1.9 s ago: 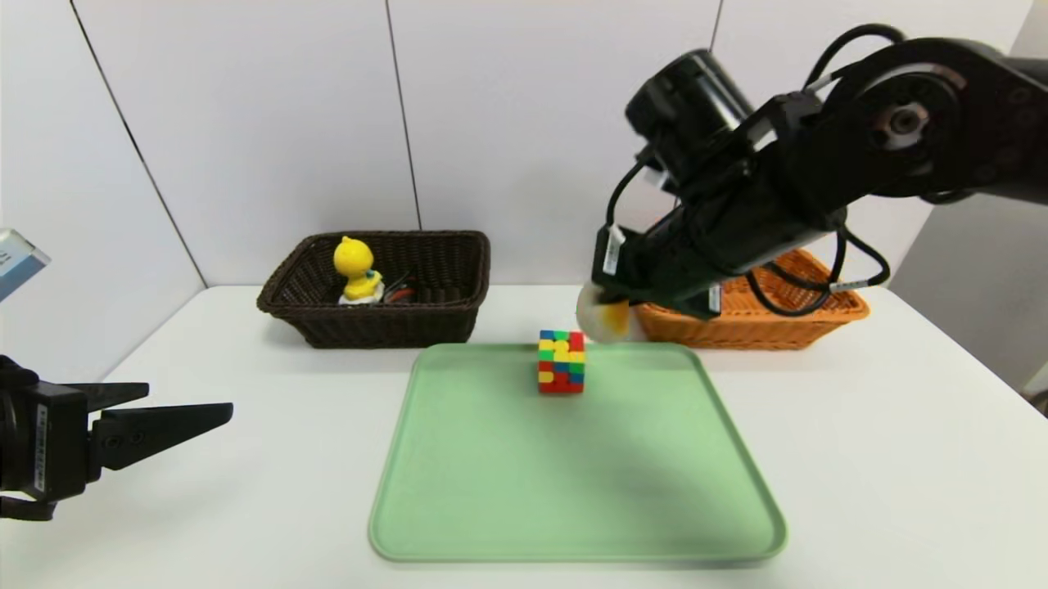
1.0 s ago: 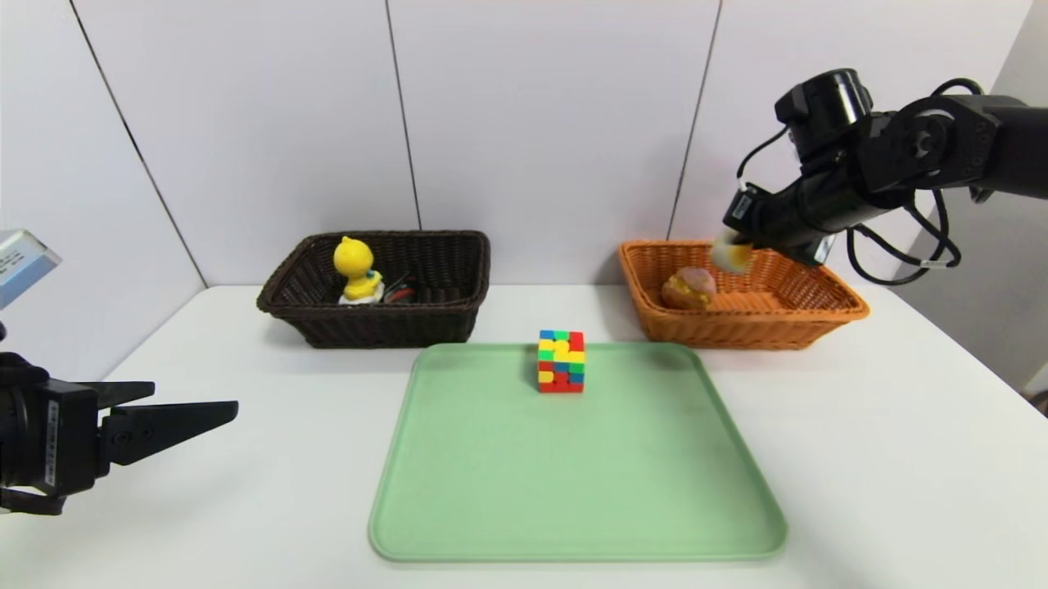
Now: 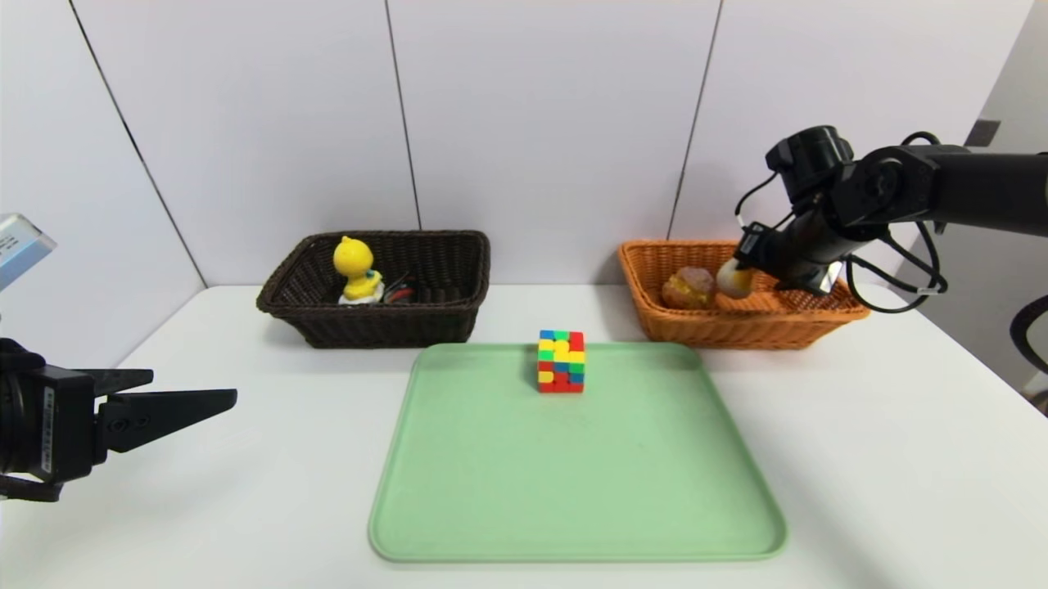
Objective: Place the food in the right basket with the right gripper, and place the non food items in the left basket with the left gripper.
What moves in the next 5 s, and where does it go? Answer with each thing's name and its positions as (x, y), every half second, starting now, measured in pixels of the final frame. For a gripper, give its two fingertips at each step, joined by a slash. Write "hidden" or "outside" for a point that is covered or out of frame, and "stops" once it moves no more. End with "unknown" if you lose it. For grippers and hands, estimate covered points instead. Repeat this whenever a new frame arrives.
white and yellow toy egg: (735, 278) (735, 290) (735, 301) stops
robot's left gripper: (149, 387)/(229, 401) (146, 385)/(226, 399) (145, 388)/(225, 402) (172, 382)/(246, 401) (256, 355)/(339, 367) (376, 339)/(462, 352) (474, 344)/(563, 354) (514, 336)/(598, 340) (525, 342)/(604, 349) (528, 345)/(605, 352) (529, 350)/(605, 357)
robot's right gripper: (742, 271)/(774, 286) (740, 257)/(794, 281) (737, 255)/(799, 282) (736, 243)/(803, 272) (716, 236)/(805, 253) (794, 311)/(904, 320) (856, 357)/(977, 374) (878, 342)/(1000, 367) (878, 338)/(999, 364) (878, 342)/(1000, 367) (881, 351)/(1004, 377)

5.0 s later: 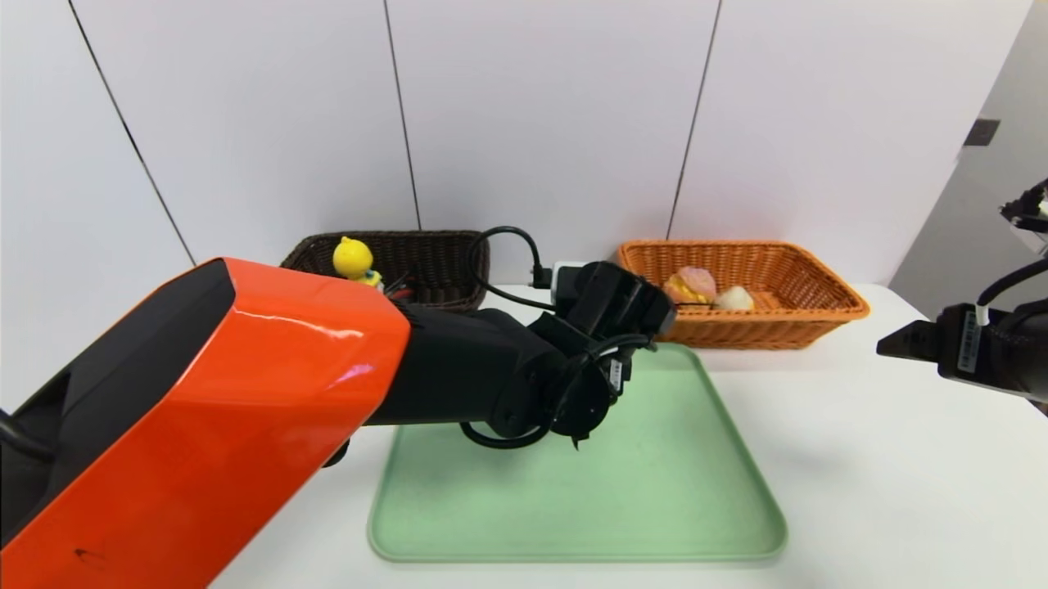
multicolored puzzle cube: hidden hidden hidden hidden hidden hidden (396, 225) (402, 267) (405, 276) (425, 284) (440, 288)
robot's left gripper: (529, 350)/(605, 357) (523, 352)/(596, 359) (538, 355)/(579, 359) (537, 341)/(579, 345) (535, 220)/(592, 220) (394, 170)/(446, 170) (371, 225)/(411, 224) (380, 263)/(414, 262) (377, 267)/(423, 266) (359, 223)/(420, 220) (290, 175)/(372, 170)

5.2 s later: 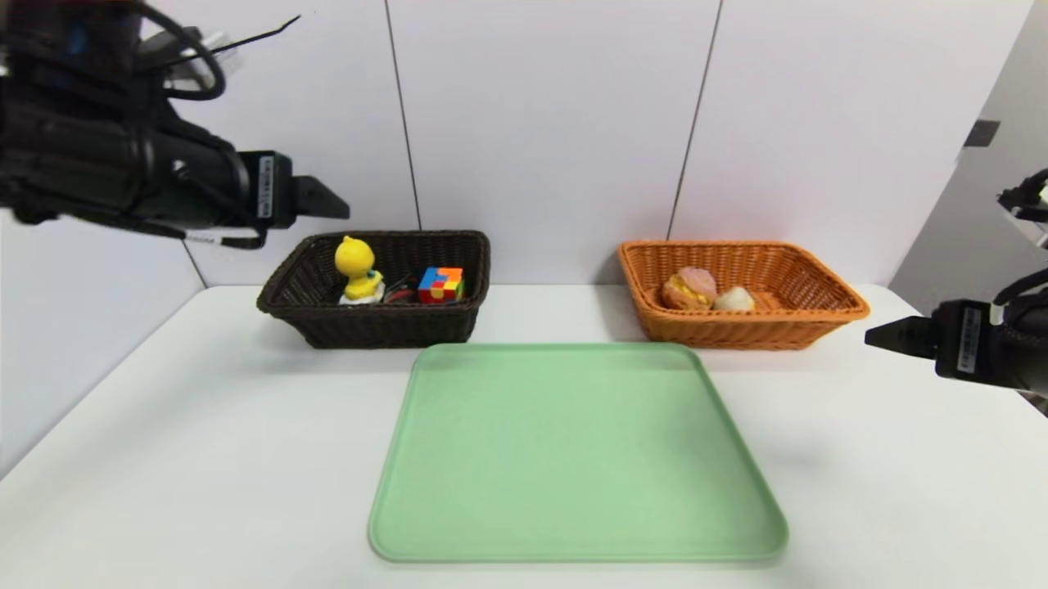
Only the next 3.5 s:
robot's left gripper: (254, 213)/(343, 212) (57, 346)/(177, 359) outside/(12, 476) outside outside outside outside outside
robot's right gripper: (871, 345)/(990, 362) (821, 276)/(909, 261) (920, 282)/(1024, 266) outside outside outside outside outside

